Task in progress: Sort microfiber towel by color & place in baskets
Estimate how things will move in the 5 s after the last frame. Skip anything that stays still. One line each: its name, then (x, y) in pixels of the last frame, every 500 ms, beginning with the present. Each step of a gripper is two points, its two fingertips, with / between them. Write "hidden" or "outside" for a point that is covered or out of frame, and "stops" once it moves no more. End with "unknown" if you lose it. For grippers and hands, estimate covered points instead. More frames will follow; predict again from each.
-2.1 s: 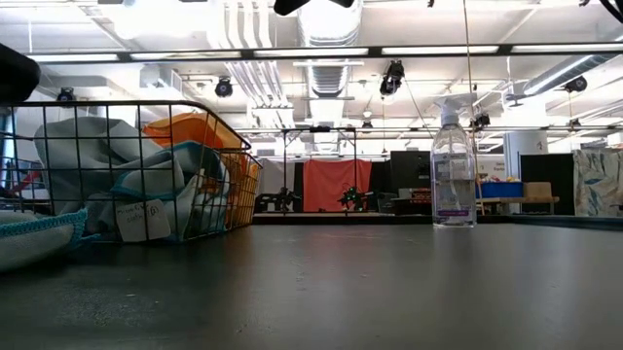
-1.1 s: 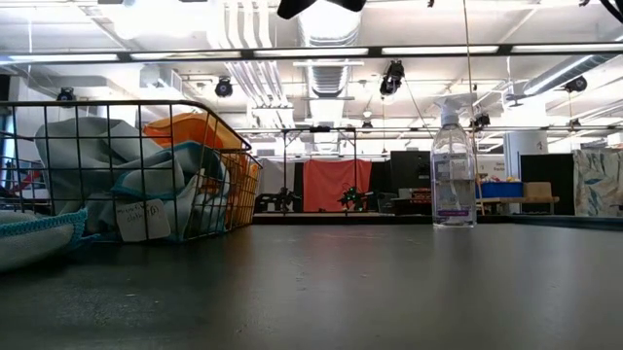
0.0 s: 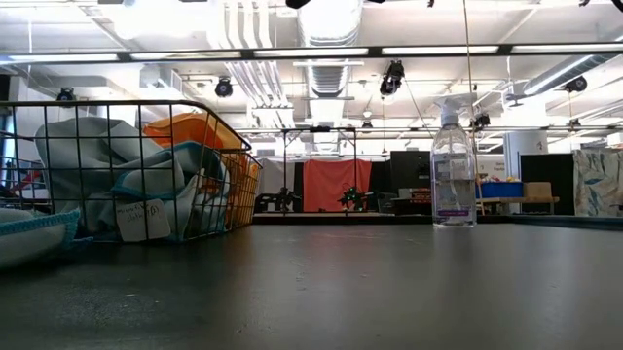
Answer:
pale blue towel with teal trim: (27, 236) (33, 236) (38, 236) stops

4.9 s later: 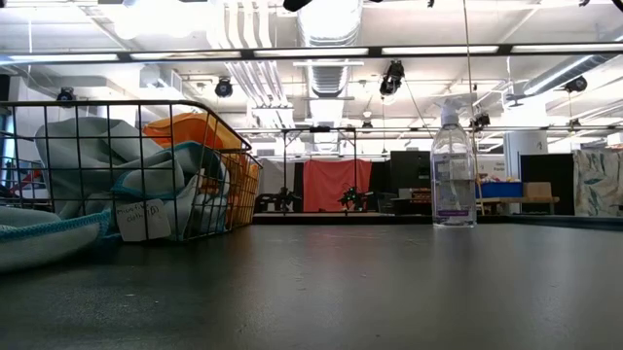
teal microfiber towel with label: hidden hidden hidden (40, 21) (146, 30) (139, 32) (131, 38) (105, 133) (97, 163) stops

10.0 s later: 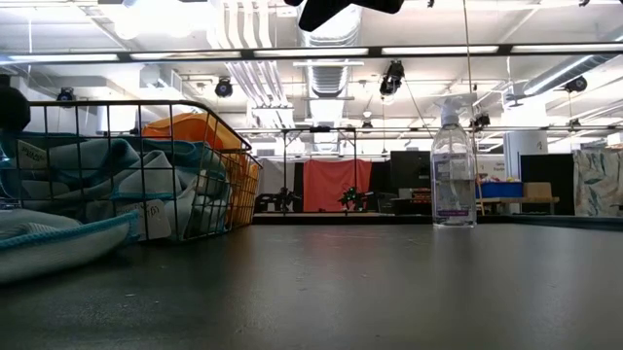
pale blue towel with teal trim: (52, 242) (52, 242) (42, 233) (32, 223) (14, 206) (31, 44) (70, 44) (159, 21) (160, 16) (121, 54) (96, 76)

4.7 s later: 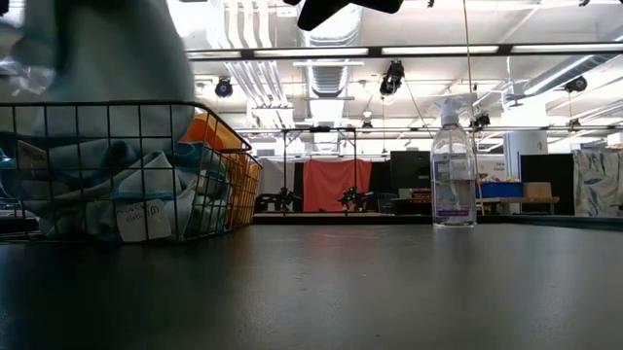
pale blue towel with teal trim: (105, 70) (90, 81) (75, 97) (73, 121) (78, 134) stops
left gripper: outside outside (37, 14)/(70, 11) (2, 13)/(71, 5) (2, 13)/(66, 1) outside outside outside outside outside outside
right gripper: (303, 27)/(289, 1) (303, 27)/(289, 1) (303, 27)/(288, 1) (303, 27)/(289, 1) (304, 27)/(290, 0) outside outside outside outside (282, 40)/(275, 5) (293, 34)/(294, 0)

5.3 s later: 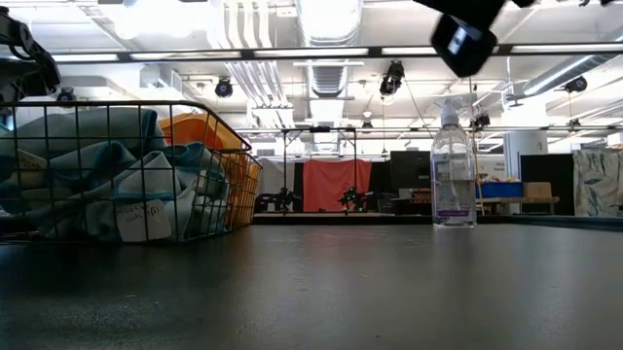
right gripper: outside (462, 23)/(492, 0) (490, 48)/(506, 21) (501, 51)/(517, 25) (504, 30)/(521, 4) outside outside outside outside outside outside

